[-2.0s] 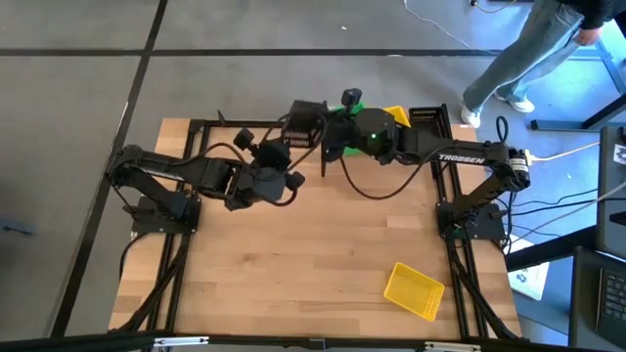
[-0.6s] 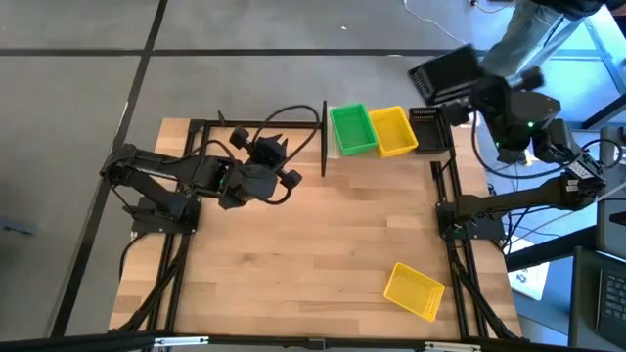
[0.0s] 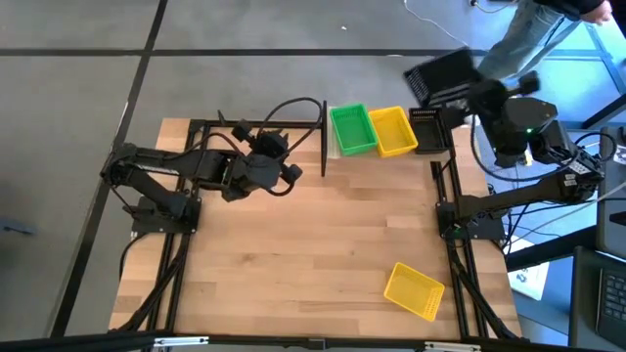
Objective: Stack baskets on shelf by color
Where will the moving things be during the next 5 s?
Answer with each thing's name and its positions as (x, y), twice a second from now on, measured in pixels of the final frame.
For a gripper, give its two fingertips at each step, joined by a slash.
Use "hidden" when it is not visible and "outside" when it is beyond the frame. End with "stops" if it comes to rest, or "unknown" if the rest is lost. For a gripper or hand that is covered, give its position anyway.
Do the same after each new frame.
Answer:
black plastic basket: (443, 78) (445, 131) (452, 141) (448, 137) (443, 134) (439, 130) (438, 131) (436, 131) (435, 125) stops
robot's right gripper: (475, 72)/(475, 72) (461, 113)/(461, 113) (463, 123)/(463, 123) (456, 123)/(456, 123) (432, 125)/(432, 125) (447, 113)/(447, 113) (443, 115)/(443, 115) (443, 115)/(443, 113) (441, 111)/(442, 107) (446, 131)/(447, 127) (446, 188)/(446, 185)

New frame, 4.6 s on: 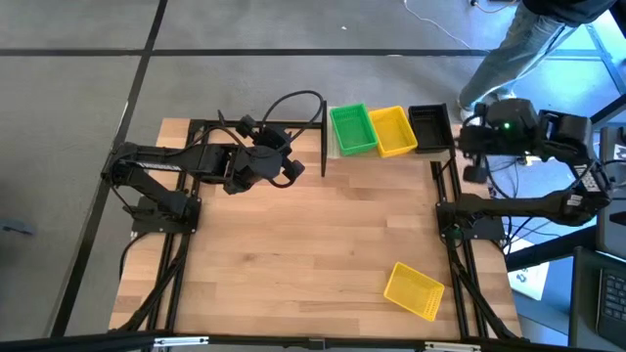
yellow plastic basket: (414, 290) (414, 290) (414, 290) (414, 290) (414, 290) (414, 290) (414, 290) (414, 290) (412, 288) (407, 282) (402, 276)
robot's left gripper: (289, 126)/(292, 130) (292, 129)/(295, 132) (292, 129)/(295, 133) (292, 129)/(295, 133) (292, 129)/(295, 133) (296, 135)/(299, 139) (298, 141)/(300, 145) (299, 144)/(302, 148) (299, 144)/(302, 148) (302, 150)/(304, 154) (305, 166)/(307, 171)
robot's right gripper: (447, 145)/(447, 142) (447, 196)/(446, 193) (449, 236)/(448, 234) (420, 240)/(418, 238) (420, 251)/(419, 248) (417, 254)/(416, 251) (410, 274)/(410, 270) (406, 270)/(406, 265) (403, 271)/(403, 266) (400, 273)/(400, 273) (392, 246)/(392, 246)

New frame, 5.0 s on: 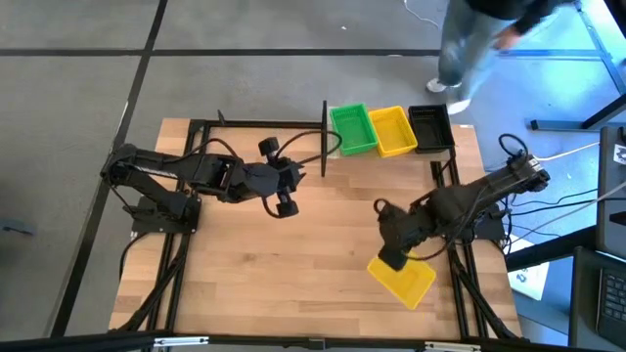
yellow plastic basket: (402, 276) (401, 223) (400, 170) (399, 117) (394, 125) (392, 127) stops
robot's left gripper: (305, 166)/(307, 171) (307, 175)/(308, 180) (307, 166)/(308, 171) (306, 155)/(308, 159) (305, 149)/(307, 153) (305, 148)/(307, 153) (305, 149)/(307, 153) (296, 155)/(297, 159) (263, 168)/(263, 168) (252, 190)/(252, 190) (245, 193)/(245, 193)
robot's right gripper: (392, 246)/(392, 246) (389, 177)/(389, 177) (410, 102)/(410, 102) (403, 92)/(403, 92) (398, 104)/(398, 104) (396, 106)/(399, 105) (399, 86)/(402, 85) (392, 115)/(392, 112) (432, 142)/(432, 141) (461, 168)/(461, 168) (459, 191)/(459, 191)

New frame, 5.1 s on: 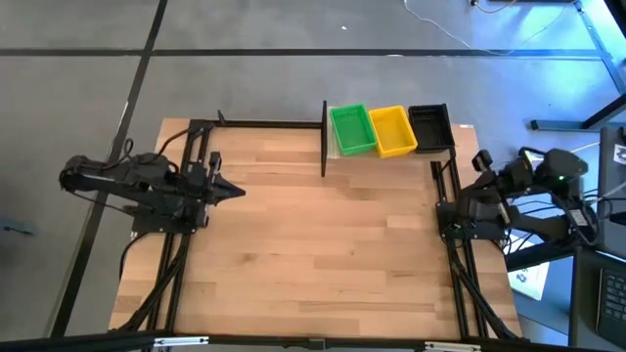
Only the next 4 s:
robot's right gripper: (457, 193)/(457, 193) (455, 196)/(455, 196) (431, 194)/(431, 194) (409, 200)/(409, 200) (400, 204)/(400, 204) stops

